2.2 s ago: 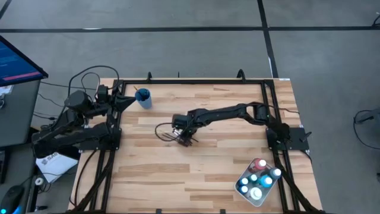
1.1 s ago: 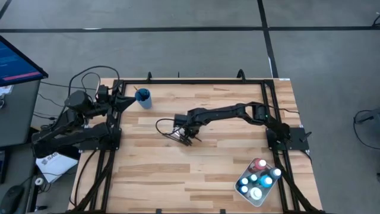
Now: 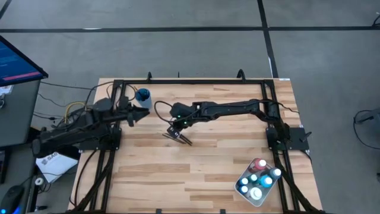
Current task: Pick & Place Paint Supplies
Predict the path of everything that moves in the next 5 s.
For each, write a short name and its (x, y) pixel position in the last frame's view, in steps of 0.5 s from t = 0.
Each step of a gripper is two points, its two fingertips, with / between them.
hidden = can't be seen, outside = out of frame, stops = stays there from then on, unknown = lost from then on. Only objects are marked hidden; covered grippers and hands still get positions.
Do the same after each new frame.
thin brown paintbrush: (175, 127) (168, 125) (164, 122) (162, 120) (162, 120) (161, 118) (157, 103) (145, 86) (141, 93) stops
robot's left gripper: (149, 110)/(150, 112) (152, 112)/(152, 113) (154, 112)/(154, 114) (157, 110)/(156, 112) (160, 109)/(159, 110) (159, 108)/(159, 108) (161, 100)/(161, 100) (142, 77)/(142, 77) (141, 87)/(141, 87) (141, 90)/(145, 92) (141, 86)/(147, 90)
robot's right gripper: (173, 125)/(173, 125) (164, 122)/(164, 122) (160, 118)/(160, 118) (159, 117)/(159, 117) (159, 117)/(159, 117) (159, 115)/(160, 114) (168, 110)/(172, 106) (171, 108)/(175, 104) (172, 109)/(176, 105) (179, 118)/(184, 112) (177, 132)/(181, 127)

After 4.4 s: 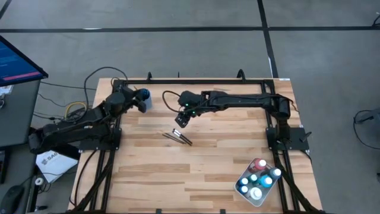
wide flat paintbrush: (182, 137) (182, 137) (181, 137) (182, 136) (182, 134) (173, 130) (167, 116) (161, 102) (158, 96) stops
robot's left gripper: (141, 90)/(144, 92) (141, 86)/(147, 90) (140, 86)/(146, 90) (139, 85)/(144, 89) (140, 86)/(145, 90) (144, 89)/(147, 92) (144, 90)/(145, 94) (153, 92)/(153, 98) (156, 91)/(156, 97) (158, 91)/(158, 95) (156, 93)/(156, 93)
robot's right gripper: (178, 116)/(183, 110) (176, 131)/(180, 126) (178, 135)/(181, 129) (180, 133)/(182, 129) (178, 131)/(178, 130) (171, 127)/(171, 127) (159, 104)/(160, 104) (153, 97)/(153, 96) stops

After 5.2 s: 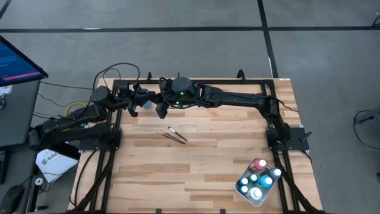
wide flat paintbrush: (157, 96) (152, 92) (148, 93) (144, 93) (141, 94) (142, 95) stops
robot's left gripper: (155, 93)/(155, 93) (154, 86)/(154, 86) (145, 79)/(145, 79) (145, 86)/(145, 86) (144, 87)/(147, 89) (143, 76)/(149, 81) (132, 66)/(138, 73) (130, 66)/(136, 73) (131, 66)/(136, 73) (126, 71)/(131, 76) (129, 74)/(133, 79)
robot's right gripper: (151, 99)/(152, 97) (156, 99)/(160, 91) (160, 98)/(163, 90) (163, 104)/(167, 97) (168, 110)/(173, 103) (173, 122)/(177, 116) (175, 133)/(179, 126) (176, 133)/(179, 128) (177, 129)/(177, 129) (170, 117)/(170, 117) (175, 126)/(177, 122)

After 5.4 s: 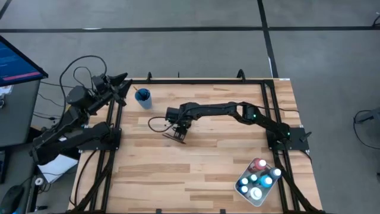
white-tipped black paintbrush: (178, 130) (178, 130) (177, 126) (170, 115) (162, 103) (153, 92) (150, 92) (150, 93) (150, 93) (142, 89) (140, 90)
robot's left gripper: (129, 74)/(134, 79) (129, 74)/(134, 79) (131, 76)/(135, 81) (132, 80)/(136, 85) (134, 85)/(137, 90) (146, 85)/(147, 90) (149, 82)/(151, 87) (148, 81)/(149, 84) (148, 82)/(148, 82) (141, 79)/(142, 79) (142, 85)/(142, 85)
robot's right gripper: (180, 131)/(182, 126) (186, 130)/(186, 130) (183, 129)/(183, 129) (174, 123)/(174, 123) (165, 105)/(165, 105) (159, 97)/(159, 97) (158, 100)/(158, 100) (157, 101)/(157, 101) (158, 100)/(158, 100) (173, 92)/(173, 92) (171, 98)/(171, 98)

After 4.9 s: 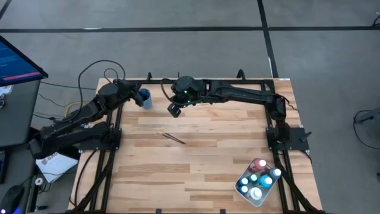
gold-tipped thin paintbrush: (174, 137) (174, 137) (174, 137) (174, 137) (174, 137) (174, 136) (174, 134) (173, 128) (164, 106) (157, 90) (154, 90)
thin dark paintbrush: (173, 139) (173, 139) (173, 139) (173, 139) (173, 139) (175, 143) (180, 153) (185, 161) (189, 164) stops
robot's left gripper: (141, 83)/(141, 83) (142, 88)/(144, 90) (142, 79)/(147, 84) (133, 73)/(137, 79) (131, 73)/(135, 79) (131, 73)/(135, 79) (131, 73)/(135, 79) (131, 74)/(135, 79) (135, 79)/(138, 84) (138, 78)/(139, 84) (148, 76)/(148, 83)
robot's right gripper: (171, 98)/(171, 98) (176, 101)/(176, 101) (174, 119)/(177, 115) (172, 135)/(174, 131) (171, 135)/(173, 131) (172, 137)/(174, 134) (178, 136)/(178, 136) (174, 128)/(174, 128) (166, 112)/(166, 112) (160, 93)/(160, 93) (157, 93)/(157, 93)

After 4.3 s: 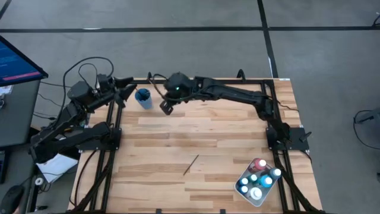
gold-tipped thin paintbrush: (158, 90) (155, 90) (153, 89) (152, 89) (150, 84) (140, 84) (141, 89) (142, 93) stops
robot's left gripper: (135, 79)/(138, 84) (144, 77)/(145, 83) (151, 78)/(151, 83) (150, 80)/(150, 80) (149, 76)/(149, 76) (142, 76)/(142, 76) (141, 79)/(142, 80) (142, 80)/(147, 85) (135, 79)/(140, 84) stops
robot's right gripper: (164, 99)/(164, 99) (157, 92)/(157, 92) (157, 94)/(157, 94) (156, 95)/(156, 95) (164, 90)/(167, 86) (171, 89)/(176, 83) (178, 99)/(183, 91) (183, 133)/(182, 123) (187, 154)/(183, 145) (194, 160)/(190, 151) (196, 162)/(193, 155)

